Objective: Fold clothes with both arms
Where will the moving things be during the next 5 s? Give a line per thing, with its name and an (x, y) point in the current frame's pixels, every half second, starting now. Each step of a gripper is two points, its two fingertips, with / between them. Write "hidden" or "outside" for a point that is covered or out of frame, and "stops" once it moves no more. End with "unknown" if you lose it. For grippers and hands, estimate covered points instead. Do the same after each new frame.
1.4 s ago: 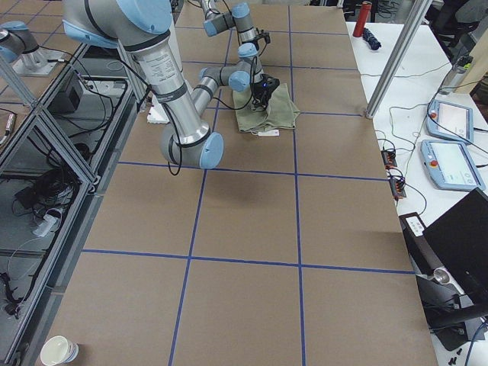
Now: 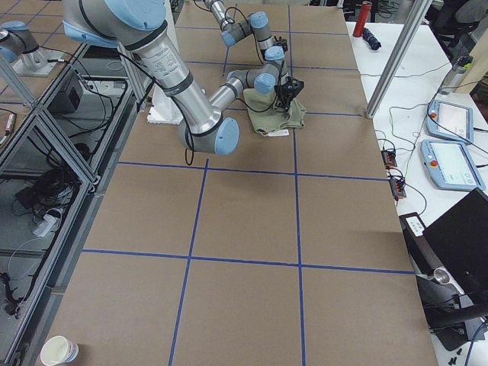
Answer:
robot's left gripper: (277, 80)/(277, 81) (277, 79)/(277, 82) (282, 67)/(281, 73) stops
robot's right gripper: (288, 110)/(288, 111) (292, 111)/(288, 117) (287, 92)/(282, 104) (269, 100)/(267, 111) (276, 110)/(275, 120) (295, 115)/(294, 124) (319, 115)/(317, 125) (308, 101)/(302, 111) (300, 103)/(294, 112) (299, 107)/(296, 112) (302, 110)/(302, 111)

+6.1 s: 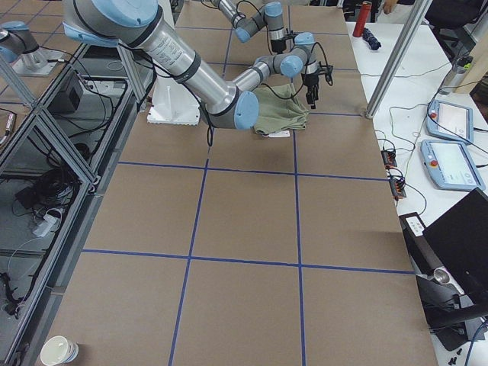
olive green shirt: (277, 109) (277, 109) (277, 109) (278, 109) (278, 109) (278, 109) (280, 105) (283, 102) stops
robot's left gripper: (282, 70)/(282, 76) (285, 83)/(288, 86) (284, 86)/(287, 88) (283, 87)/(285, 90) (284, 89)/(284, 90) (286, 86)/(286, 86) (290, 83)/(290, 83) (301, 82)/(301, 82) (306, 79)/(306, 79) (312, 45)/(309, 52) (313, 3)/(306, 12)
robot's right gripper: (316, 102)/(313, 109) (323, 94)/(320, 106) (323, 94)/(321, 106) (323, 94)/(320, 106) (323, 94)/(320, 106) (323, 95)/(320, 107) (322, 96)/(320, 108) (323, 97)/(320, 109) (322, 103)/(321, 114) (327, 120)/(332, 133) (326, 158)/(338, 175)

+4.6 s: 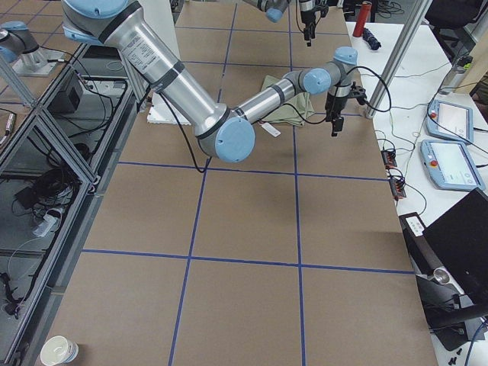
robot's left gripper: (312, 41)/(309, 47) outside/(305, 8) outside outside outside stops
robot's right gripper: (328, 123)/(333, 136) (324, 162)/(337, 179) (282, 205)/(290, 229) (245, 231)/(247, 257) (242, 232)/(244, 259) (242, 232)/(243, 258) (242, 232)/(244, 258) stops

